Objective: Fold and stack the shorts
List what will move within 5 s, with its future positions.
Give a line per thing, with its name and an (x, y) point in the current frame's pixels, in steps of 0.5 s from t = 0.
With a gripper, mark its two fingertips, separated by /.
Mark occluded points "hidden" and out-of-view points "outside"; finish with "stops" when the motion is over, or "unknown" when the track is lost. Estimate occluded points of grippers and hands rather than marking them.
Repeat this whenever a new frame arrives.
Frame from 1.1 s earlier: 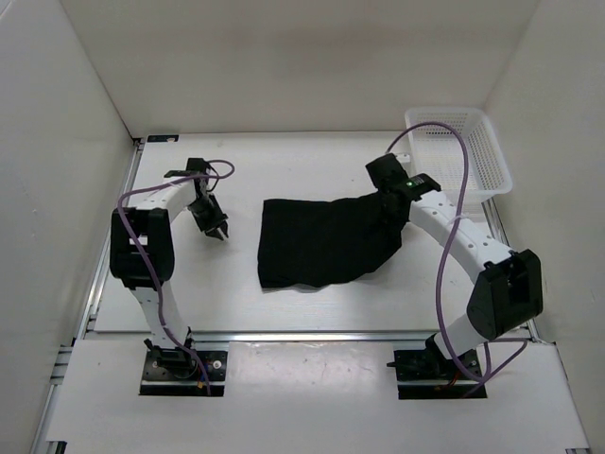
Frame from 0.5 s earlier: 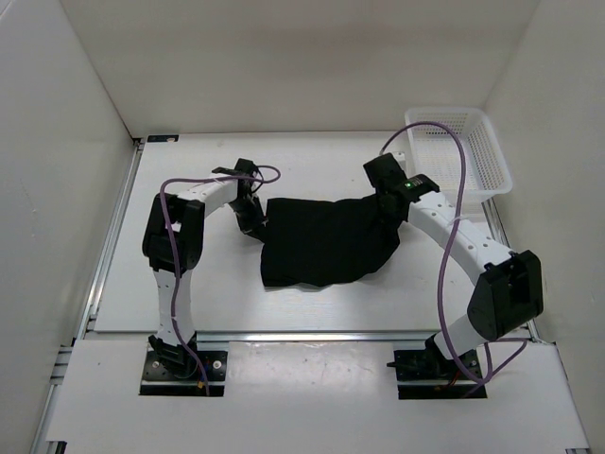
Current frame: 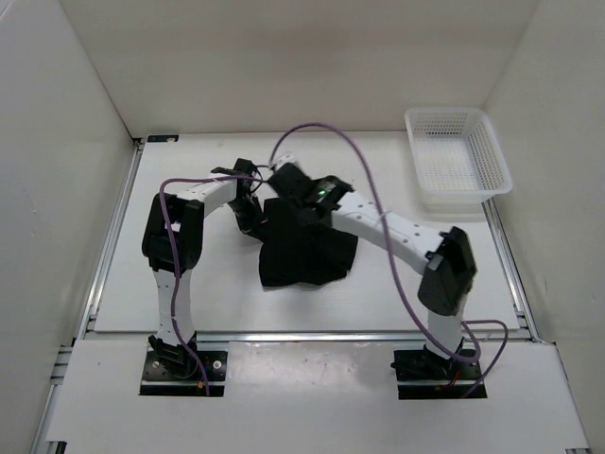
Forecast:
black shorts: (305, 244) (299, 242) (300, 240) (302, 236) (302, 236) (302, 236) (296, 234) (288, 232) stops
robot's left gripper: (264, 240)/(264, 240) (229, 238)/(248, 228) (251, 219)/(263, 216) (262, 223)/(284, 219) (274, 219)/(286, 217) (279, 208)/(303, 204) (283, 206)/(284, 206) (247, 202)/(270, 198) (244, 204)/(253, 202) (247, 237)/(259, 234) (218, 184)/(250, 175)
robot's right gripper: (309, 210)/(311, 208) (299, 211)/(328, 196) (351, 229)/(377, 230) (342, 237)/(369, 238) (343, 236)/(370, 238) (344, 236)/(371, 237) (346, 236)/(373, 237) (346, 237)/(374, 238) (343, 240)/(355, 240) (311, 256)/(329, 254) (361, 194)/(397, 197)

